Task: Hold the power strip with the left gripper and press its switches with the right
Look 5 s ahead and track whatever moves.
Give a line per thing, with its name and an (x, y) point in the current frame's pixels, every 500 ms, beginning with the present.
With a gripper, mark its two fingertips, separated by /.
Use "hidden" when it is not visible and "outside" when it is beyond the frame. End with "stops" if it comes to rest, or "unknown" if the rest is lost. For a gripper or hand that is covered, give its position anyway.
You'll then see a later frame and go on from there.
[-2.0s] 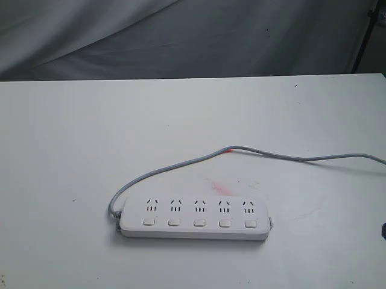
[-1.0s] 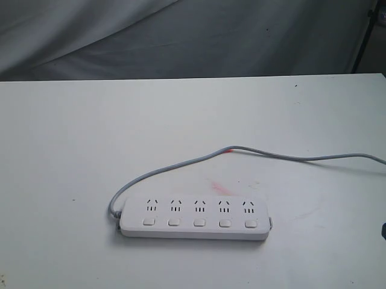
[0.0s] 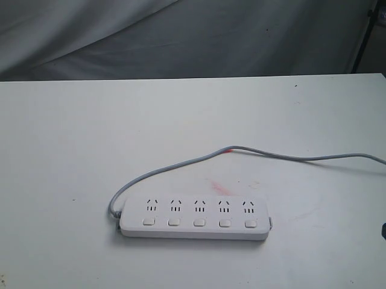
robot's left gripper: outside (67, 123)/(67, 123) (112, 177)/(112, 178) (124, 157)/(116, 209) (126, 160)/(118, 212) (135, 168)/(131, 217) (138, 177)/(134, 225) (140, 182)/(136, 229) (140, 187)/(137, 223) stops

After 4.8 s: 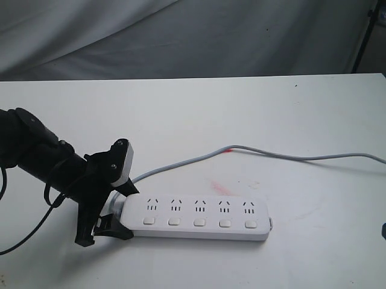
robot's right gripper: outside outside outside (385, 115)/(385, 115) (264, 113)/(264, 113) (191, 148)/(191, 148) (183, 166)/(183, 166) (172, 172)/(173, 169) (166, 176)/(175, 158) (176, 182)/(185, 164) (168, 183)/(174, 162)

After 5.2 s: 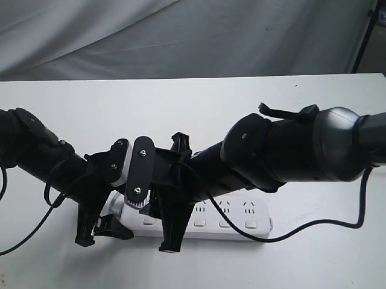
robot's right gripper: (164, 184)/(171, 163) (160, 187)/(168, 167) (160, 194)/(168, 174) (162, 189)/(169, 169) (163, 190)/(169, 170) (163, 192)/(169, 173) (163, 194)/(169, 174) (165, 197)/(171, 177) (172, 203)/(178, 183) (165, 190)/(172, 170) (186, 187)/(194, 167)

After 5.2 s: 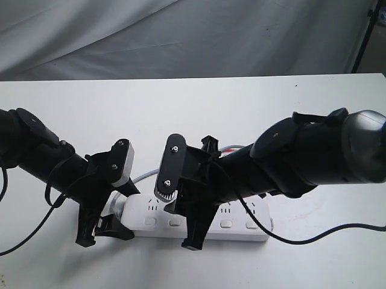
robot's right gripper: (186, 188)/(194, 168) (188, 197)/(195, 178) (188, 201)/(195, 182) (187, 203)/(195, 183) (189, 205)/(197, 187) (189, 189)/(198, 169) (208, 186)/(217, 167) (211, 196)/(220, 177) (212, 201)/(220, 182) (211, 202)/(219, 183) (214, 208)/(221, 189)

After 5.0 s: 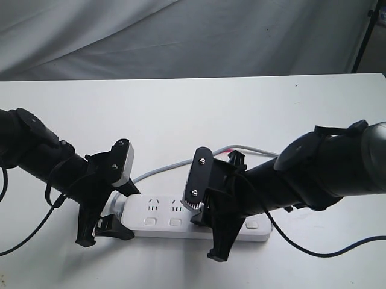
robot's right gripper: (214, 208)/(221, 189) (214, 203)/(223, 184) (236, 191)/(247, 172) (235, 204)/(245, 186) (237, 204)/(245, 184) (237, 207)/(245, 187) (237, 209)/(245, 190) (237, 210)/(245, 190) (258, 196)/(268, 176) (261, 203)/(270, 183) (261, 209)/(270, 189)

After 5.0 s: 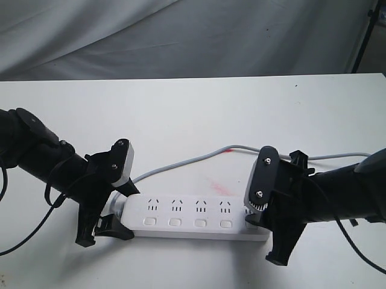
robot's right gripper: (261, 209)/(270, 189) (261, 212)/(270, 192) (261, 215)/(270, 196) (263, 188)/(274, 168) (265, 166)/(265, 166) (335, 122)/(335, 122) (345, 115)/(345, 115) outside outside outside outside

